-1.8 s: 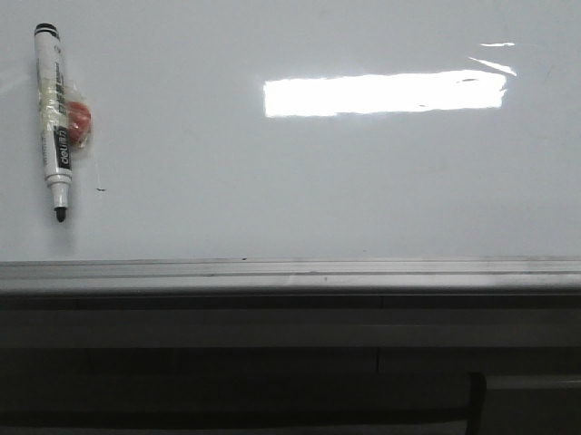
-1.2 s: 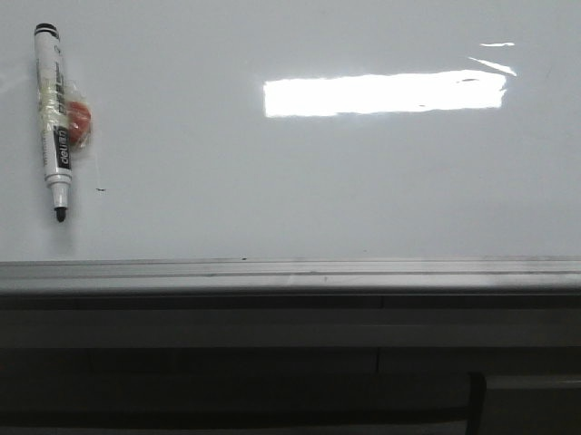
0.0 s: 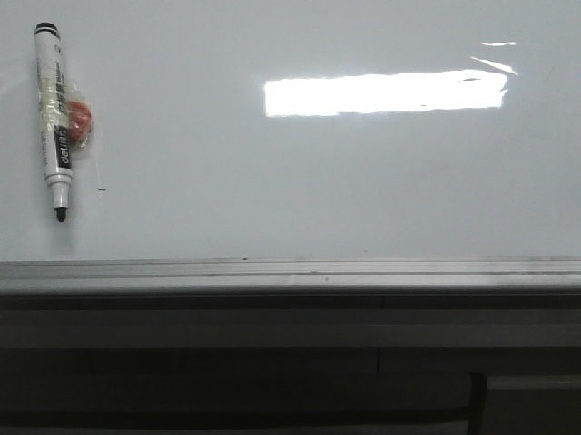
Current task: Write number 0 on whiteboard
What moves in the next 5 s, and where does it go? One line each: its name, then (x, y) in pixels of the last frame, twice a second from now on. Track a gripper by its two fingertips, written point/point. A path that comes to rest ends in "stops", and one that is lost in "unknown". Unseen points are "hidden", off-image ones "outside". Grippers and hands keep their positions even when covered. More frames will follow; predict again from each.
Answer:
white marker with taped red magnet: (54, 122) (54, 122) (54, 122) (54, 122) (54, 122) (54, 122) (54, 122) (55, 122) (57, 120) (59, 118) (289, 53)
left gripper: outside outside outside outside outside outside outside (41, 129)/(3, 122) (82, 137)/(17, 122) (123, 145)/(32, 122) (309, 92)/(271, 63)

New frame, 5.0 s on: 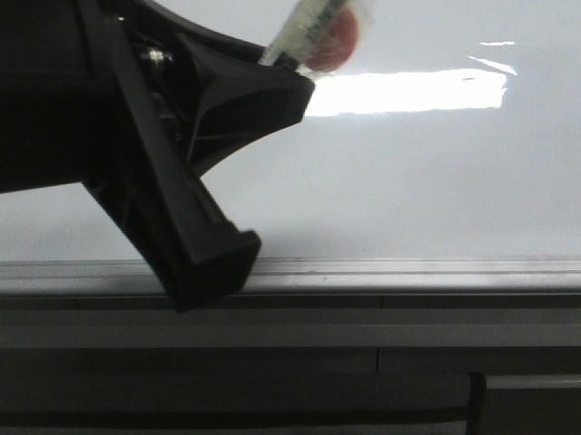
white marker with taped red magnet: (289, 53) (365, 63) (356, 76) (351, 71) (347, 67) (345, 62) (321, 36) (287, 0) (261, 62) (225, 119) (213, 82)
left gripper: (309, 92)/(271, 63) (369, 116)/(338, 71) (362, 124)/(332, 76) (357, 119)/(326, 71) (353, 115)/(322, 67) (353, 112)/(320, 63) (338, 96)/(286, 38) (272, 62)/(162, 0) outside outside outside
right gripper: outside outside (410, 82)/(413, 47) (396, 54)/(405, 28) (388, 30)/(402, 12) (399, 20)/(409, 6) (396, 0)/(401, 0) outside outside (230, 100)/(257, 94) (214, 66)/(243, 62)

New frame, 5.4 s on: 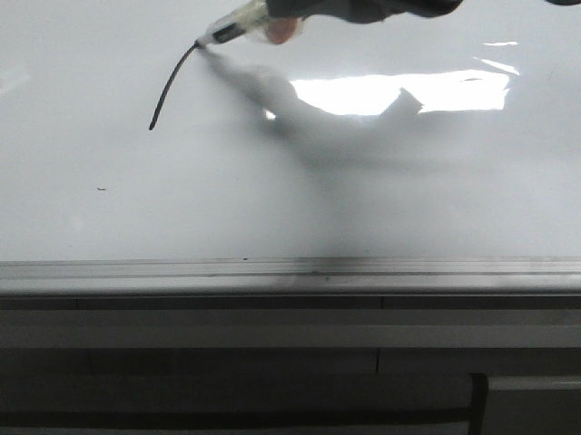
white marker with taped red magnet: (261, 13) (337, 59) (270, 139) (231, 120) (263, 169) (298, 211) (278, 183) (244, 175) (188, 172) (195, 166) (159, 138)
left gripper: outside outside outside outside outside (152, 217)/(130, 102) (164, 228)/(150, 106) (181, 241)/(176, 113) (180, 236)/(178, 123) (180, 208)/(176, 154) (167, 172)/(157, 127)
right gripper: (271, 5)/(290, 0) (354, 60)/(370, 49) (292, 150)/(307, 129) (247, 130)/(265, 111) (293, 178)/(302, 150) (341, 214)/(346, 184) (321, 181)/(324, 152) (283, 170)/(287, 141) (227, 166)/(231, 137) (238, 163)/(239, 134) (187, 156)/(191, 125)

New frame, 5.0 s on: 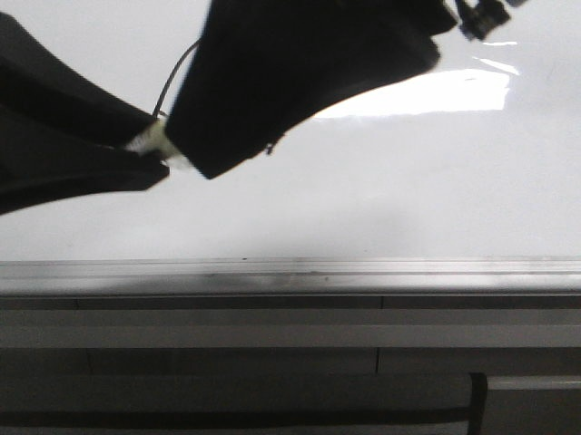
white marker with taped red magnet: (160, 139) (33, 47) (77, 100) (93, 109) (93, 105) (93, 101) stops
left gripper: (167, 172)/(158, 127) (45, 91)/(14, 80) (94, 129)/(60, 120) (113, 140)/(78, 131) (117, 139)/(79, 132) (121, 134)/(77, 126) (122, 121)/(62, 107) (118, 108)/(41, 81) (82, 88)/(11, 54) outside outside

